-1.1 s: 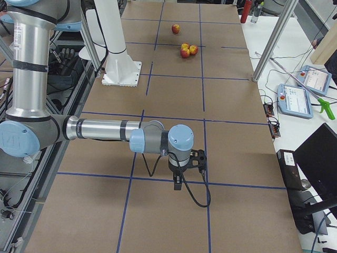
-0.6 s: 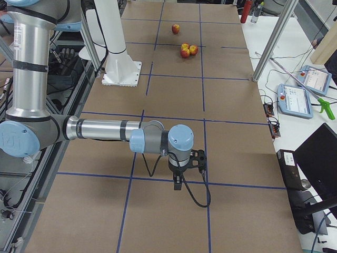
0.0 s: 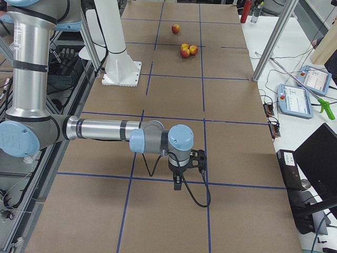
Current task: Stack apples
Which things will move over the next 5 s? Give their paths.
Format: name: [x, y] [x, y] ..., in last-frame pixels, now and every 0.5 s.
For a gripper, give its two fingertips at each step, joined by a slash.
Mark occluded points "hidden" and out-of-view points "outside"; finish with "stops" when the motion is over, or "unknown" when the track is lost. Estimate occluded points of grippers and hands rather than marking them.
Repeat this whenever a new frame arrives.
red-yellow apple: [175, 29] [175, 29] [175, 29] [175, 29] [178, 30] [183, 31] [187, 33] [188, 39] [188, 43] stops
right gripper: outside outside [179, 26]/[179, 22] [176, 29]/[177, 26] [178, 31]/[179, 28] [183, 33]/[184, 30] [188, 35]/[188, 32] [189, 41]/[189, 38] [189, 45]/[189, 42] stops

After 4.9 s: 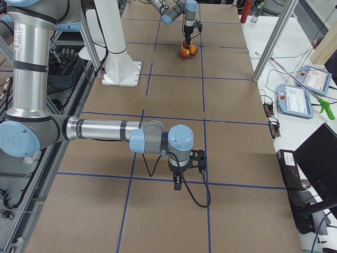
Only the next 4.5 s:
right gripper: [188, 46]/[188, 43] [192, 35]/[192, 31] [195, 26]/[195, 23] outside outside outside outside outside outside outside

